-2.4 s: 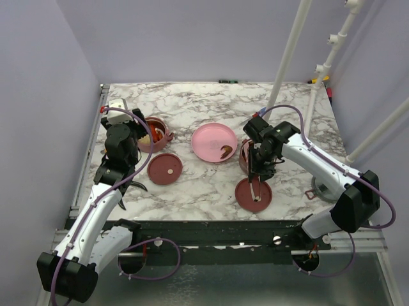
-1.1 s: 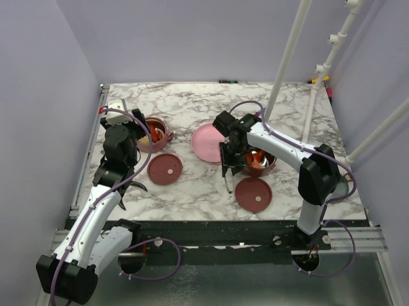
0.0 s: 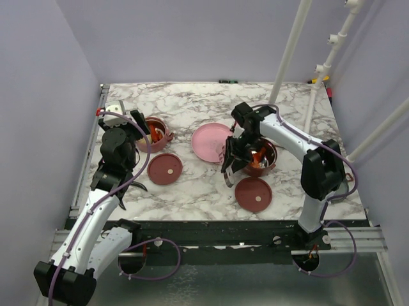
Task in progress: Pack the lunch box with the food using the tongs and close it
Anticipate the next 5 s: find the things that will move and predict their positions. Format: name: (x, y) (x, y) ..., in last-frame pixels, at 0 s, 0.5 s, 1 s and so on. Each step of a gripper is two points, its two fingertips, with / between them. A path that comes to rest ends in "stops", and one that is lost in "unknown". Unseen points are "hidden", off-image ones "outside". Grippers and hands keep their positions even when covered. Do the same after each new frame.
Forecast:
pink-tipped metal tongs: (226, 165) (228, 164) (228, 163) (229, 161) (229, 160) (228, 158) stops
brown shrimp-like food piece: hidden hidden hidden hidden (226, 151) (224, 146) (221, 139) (222, 135) (224, 133) (223, 134) (221, 137)
robot's right gripper: (223, 172)/(229, 174) (225, 168)/(231, 171) (224, 170)/(230, 173) (227, 168)/(233, 171) (226, 166)/(232, 169) (224, 165)/(229, 168) (220, 162)/(225, 164) (226, 165)/(231, 166) (227, 161)/(232, 162) (228, 160)/(232, 161) (228, 164)/(233, 164)

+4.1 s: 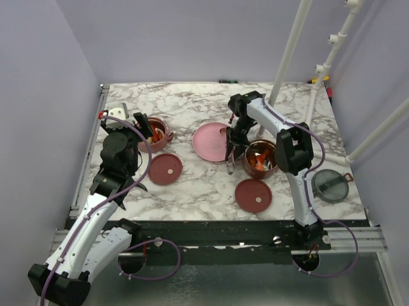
robot's right gripper: (227, 160)/(232, 161) (227, 162)/(232, 163) (225, 162)/(231, 163) (217, 156)/(223, 160) (216, 154)/(222, 159) (219, 152)/(224, 157) (219, 152)/(223, 158) stops

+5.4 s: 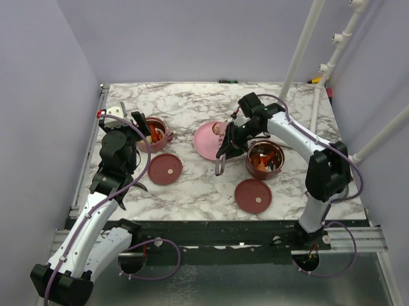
pink-tipped metal tongs: (221, 150) (245, 166) (261, 180) (261, 180) (249, 163) (209, 152) (191, 148) (185, 147) (183, 146) stops
brown shrimp-like food piece: (216, 129) (242, 141) (258, 155) (259, 156) hidden (259, 156) (259, 156) hidden hidden hidden hidden
robot's left gripper: (124, 117)/(142, 113) (126, 119)/(145, 115) (128, 119)/(146, 115) (128, 119)/(146, 115) (128, 119)/(146, 115) (127, 119)/(145, 115) (128, 120)/(146, 116) (128, 119)/(146, 116) (128, 119)/(146, 116) (128, 120)/(146, 116) (139, 120)/(157, 118)
robot's right gripper: (218, 157)/(222, 159) (242, 176)/(246, 177) (256, 191)/(261, 192) (255, 190)/(262, 192) (248, 172)/(254, 174) (205, 162)/(210, 161) (189, 158)/(194, 157) (183, 155)/(191, 154) (178, 152)/(189, 150) (179, 147)/(191, 145) (194, 133)/(214, 127)

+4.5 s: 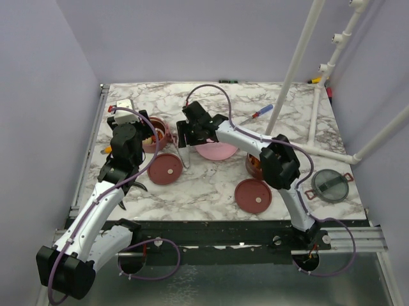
brown shrimp-like food piece: hidden hidden (259, 156) (259, 156) (259, 156) (259, 156) (259, 156) (259, 156) (257, 159) (242, 162) (222, 169)
dark red lunch box bowl: (265, 160) (265, 160) (265, 160) (265, 160) (265, 160) (265, 160) (265, 160) (265, 160) (262, 162) (247, 165) (229, 170)
dark red round lid: (253, 195) (253, 195) (253, 195) (253, 196) (253, 197) (254, 198) (241, 187) (223, 165) (214, 142) (209, 134) (197, 132)
robot's left gripper: (128, 120)/(146, 116) (140, 120)/(157, 118) (182, 141)/(196, 141) (226, 175)/(237, 178) (236, 189)/(245, 191) (238, 192)/(241, 193) (223, 186)/(223, 186) (206, 159)/(206, 159) (195, 137)/(195, 137) (192, 129)/(192, 129) (176, 130)/(176, 130)
robot's right gripper: (179, 147)/(191, 144) (195, 133)/(215, 127) (242, 143)/(265, 141) (270, 155)/(292, 160) (269, 147)/(289, 153) (272, 146)/(292, 153) (279, 151)/(294, 159) (277, 158)/(285, 162) (280, 164)/(281, 164) (263, 162)/(263, 162) (240, 161)/(240, 161)

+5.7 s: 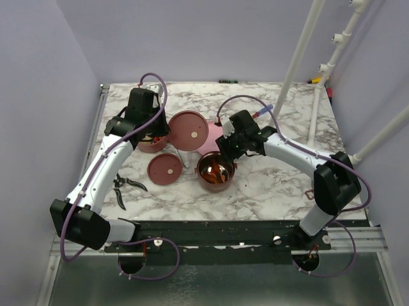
dark red round lid: (188, 131) (200, 144) (212, 157) (218, 165) (216, 168) stops
robot's left gripper: (169, 130)/(169, 130) (172, 138)/(172, 138) (201, 160)/(201, 160) (199, 163)/(199, 163) (197, 166)/(197, 166) (198, 164)/(198, 164) (196, 164)/(201, 164) (194, 155)/(207, 157) (194, 159)/(207, 161) (193, 163)/(205, 166) (193, 162)/(206, 165)
robot's right gripper: (221, 160)/(229, 153) (231, 147)/(246, 140) (254, 140)/(272, 140) (251, 142)/(268, 141) (250, 142)/(267, 142) (248, 144)/(264, 143) (247, 146)/(263, 146) (242, 155)/(260, 154) (233, 163)/(249, 162) (230, 169)/(247, 168) (230, 169)/(247, 168)

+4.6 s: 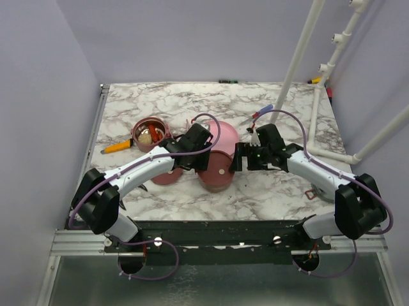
pink lunch box bowl with food: (151, 135) (151, 135) (151, 135) (151, 135) (151, 134) (149, 132) (148, 133) (148, 134) (148, 136) (149, 134) (171, 132)
robot's left gripper: (193, 163)/(205, 166) (194, 158)/(207, 161) (157, 130)/(170, 129) (126, 137)/(137, 133) (129, 130)/(135, 128) (130, 131)/(132, 130) (127, 136)/(131, 134) (129, 137)/(131, 136) (130, 138)/(132, 137) (128, 138)/(130, 136) (149, 135)/(152, 134)
robot's right gripper: (230, 169)/(247, 168) (230, 167)/(247, 166) (231, 147)/(249, 146) (233, 147)/(252, 146) (233, 148)/(252, 147) (233, 148)/(251, 147) (232, 149)/(250, 148) (232, 149)/(250, 148) (233, 147)/(251, 147) (233, 147)/(252, 147) (240, 142)/(260, 143)

